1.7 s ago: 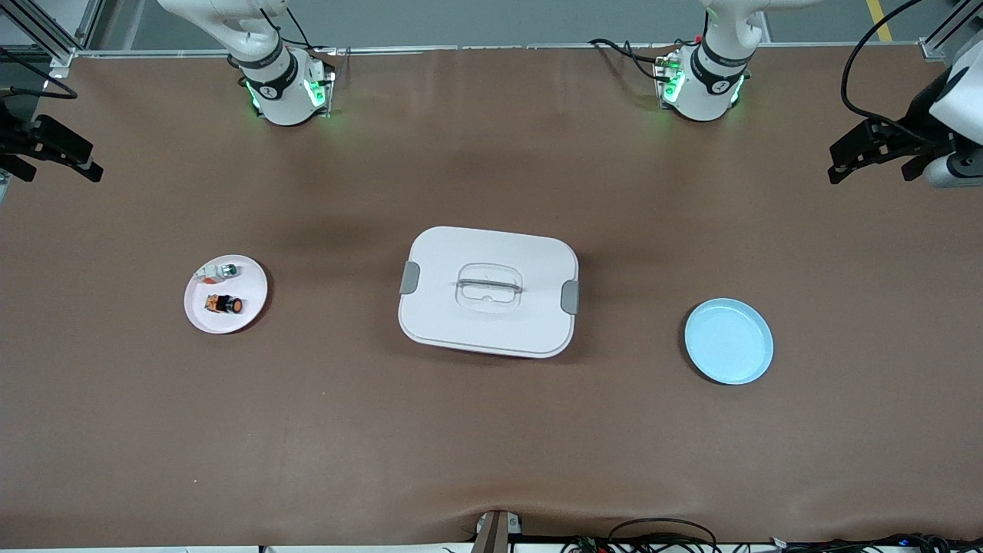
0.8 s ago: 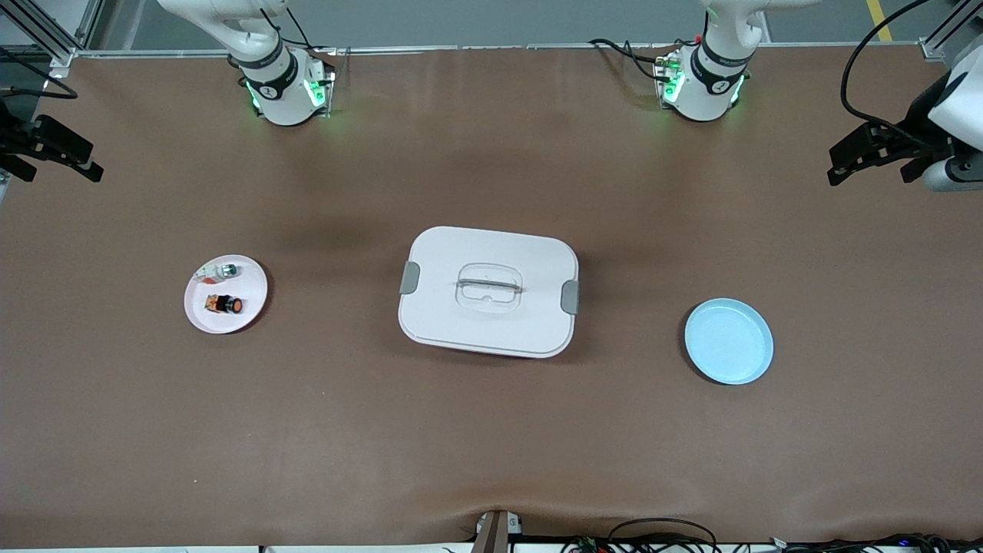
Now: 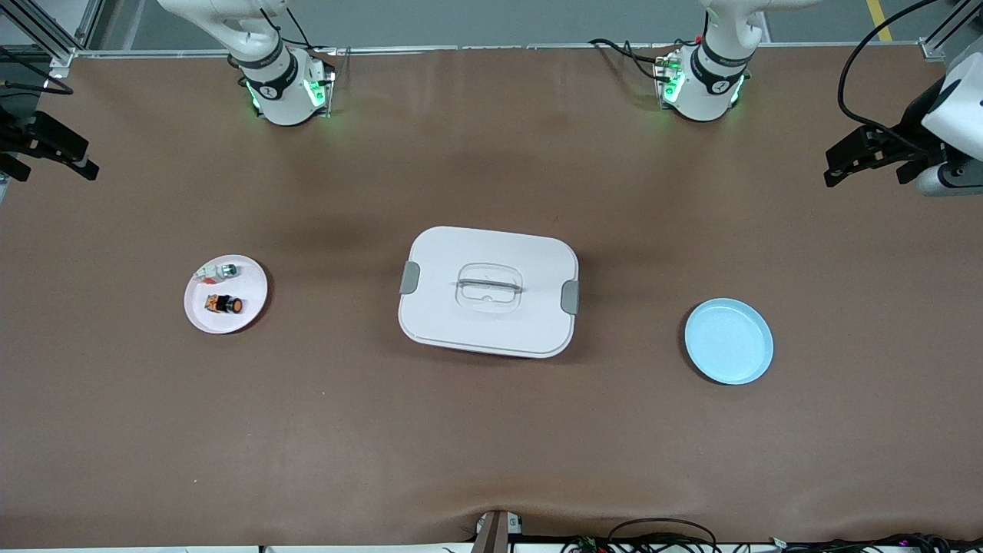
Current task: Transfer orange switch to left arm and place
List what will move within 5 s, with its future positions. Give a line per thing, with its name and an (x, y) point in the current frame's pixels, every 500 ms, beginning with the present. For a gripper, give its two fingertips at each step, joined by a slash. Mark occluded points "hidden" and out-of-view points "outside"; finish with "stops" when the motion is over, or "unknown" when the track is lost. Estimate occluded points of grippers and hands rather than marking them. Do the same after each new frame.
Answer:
robot's right gripper: (32, 176)/(95, 176) (37, 189)/(98, 188) (73, 233)/(127, 232) (94, 254)/(143, 254) (119, 274)/(161, 278) (158, 287)/(198, 291) (177, 297)/(215, 300) (185, 301)/(222, 305) (192, 302)/(228, 306) stops

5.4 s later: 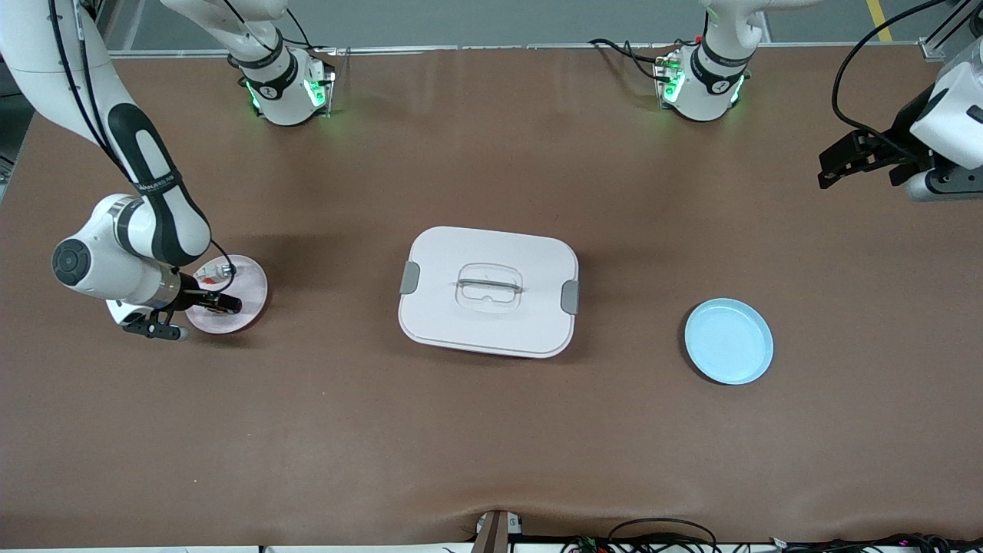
orange and black switch: (224, 304) (224, 303) (237, 297) (261, 287) (328, 276) (383, 264) (423, 261) (459, 261) (488, 263) (505, 266) (516, 268)
robot's left gripper: (823, 183)/(888, 181) (822, 183)/(887, 181) (822, 184)/(887, 182) (807, 185)/(873, 184) (768, 182)/(831, 177) (721, 186)/(777, 188) (663, 197)/(709, 203) (596, 204)/(631, 211) (569, 210)/(593, 218) (544, 237)/(565, 243) (543, 253)/(562, 258)
robot's right gripper: (201, 301)/(235, 306) (208, 301)/(233, 306) (209, 292)/(234, 304) (247, 274)/(272, 293) (313, 264)/(336, 288) (375, 248)/(396, 276) (412, 242)/(432, 271) (452, 245)/(469, 277) (484, 249)/(497, 284) (506, 254)/(516, 291) (516, 254)/(523, 292)

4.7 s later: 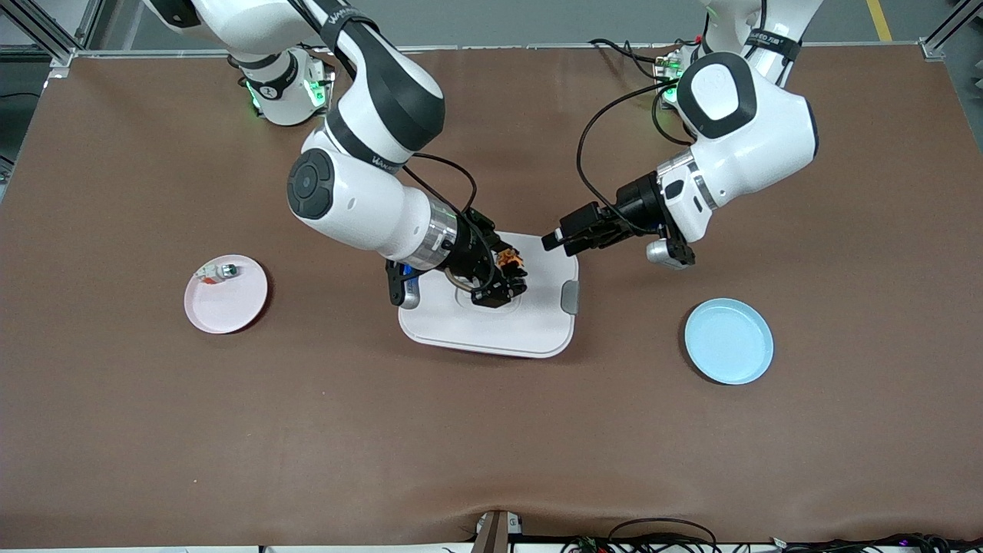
orange and black switch: (511, 267) (519, 269) (528, 270) (532, 271) (535, 273) (538, 275) (558, 291) (618, 311) (696, 315) (743, 319) (756, 328)
robot's left gripper: (544, 245)/(564, 251) (542, 258)/(561, 263) (540, 265)/(558, 272) (534, 270)/(552, 277) (526, 276)/(541, 280) (528, 278)/(538, 281) (548, 291)/(560, 295) (613, 311)/(626, 316) (691, 306)/(705, 315) (742, 311)/(754, 325) (756, 322)/(764, 338)
robot's right gripper: (510, 253)/(518, 291) (526, 253)/(532, 291) (532, 255)/(537, 293) (535, 256)/(540, 295) (537, 258)/(542, 296) (539, 259)/(544, 298) (538, 254)/(544, 305) (491, 261)/(508, 308) (406, 263)/(436, 302) (296, 263)/(338, 290) (200, 250)/(251, 265)

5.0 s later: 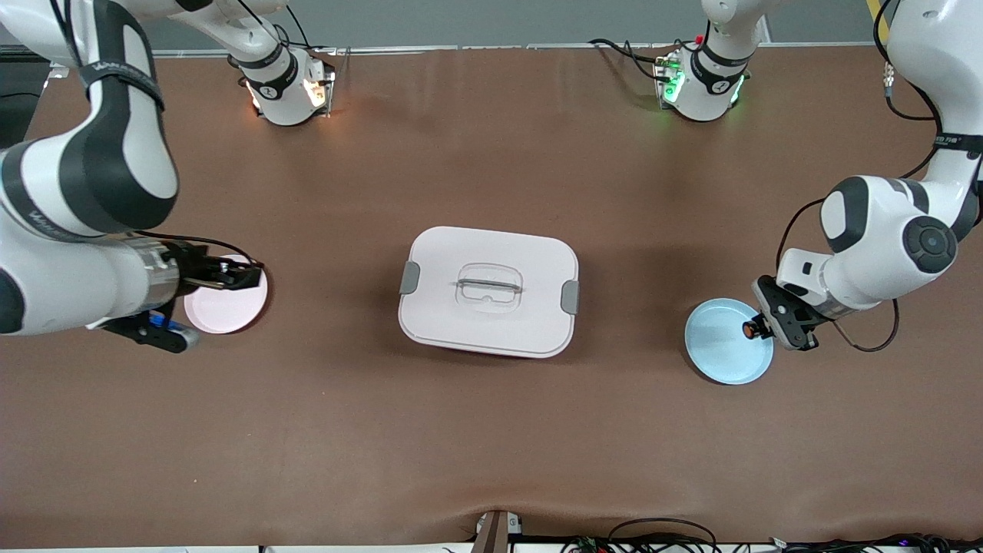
orange and black switch: (757, 327) (747, 338) (737, 339) (730, 339) stops
robot's left gripper: (756, 321)/(764, 336) (746, 335)/(750, 350) (734, 336)/(735, 351) (726, 335)/(728, 350) (731, 326)/(736, 363) (766, 321)/(781, 364) (797, 303)/(829, 347) (805, 291)/(848, 329) (828, 274)/(879, 306) (835, 261)/(892, 280) (785, 264)/(844, 262)
robot's right gripper: (209, 251)/(259, 267) (114, 239)/(170, 247) (87, 235)/(146, 242) (81, 235)/(140, 242) (82, 236)/(141, 243) (77, 237)/(136, 244) (54, 230)/(117, 238) (27, 219)/(86, 230) (34, 219)/(92, 227) (40, 221)/(101, 227) (48, 212)/(107, 218)

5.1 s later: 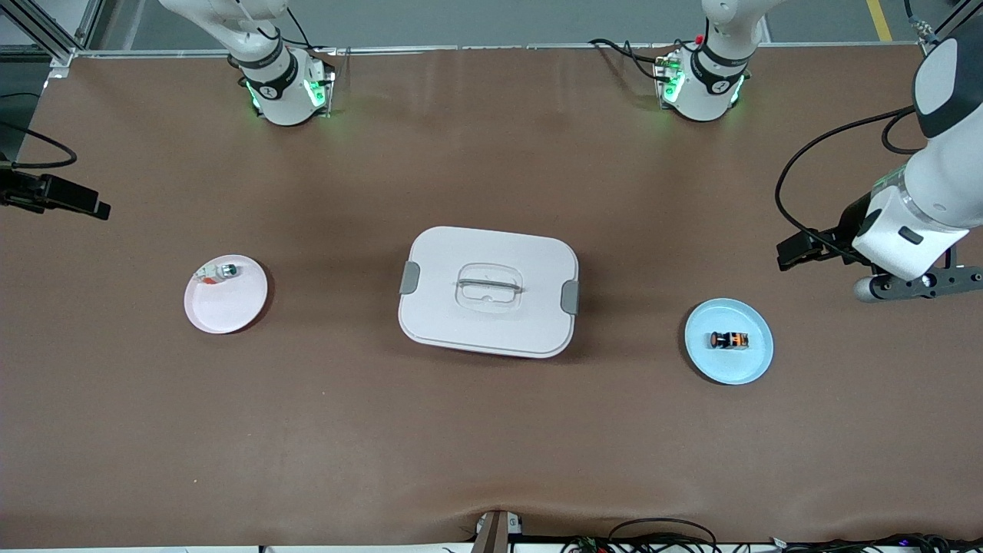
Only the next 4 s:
robot's left gripper: (783, 265)/(841, 259) (812, 255)/(873, 244) (835, 253)/(899, 240) (855, 239)/(920, 226) (865, 204)/(930, 195) (851, 194)/(917, 187) (847, 188)/(912, 181) stops
robot's right gripper: (48, 207)/(107, 213) (59, 202)/(119, 209) (60, 199)/(119, 206) (66, 187)/(124, 194) (65, 185)/(123, 192) (58, 191)/(117, 198) stops

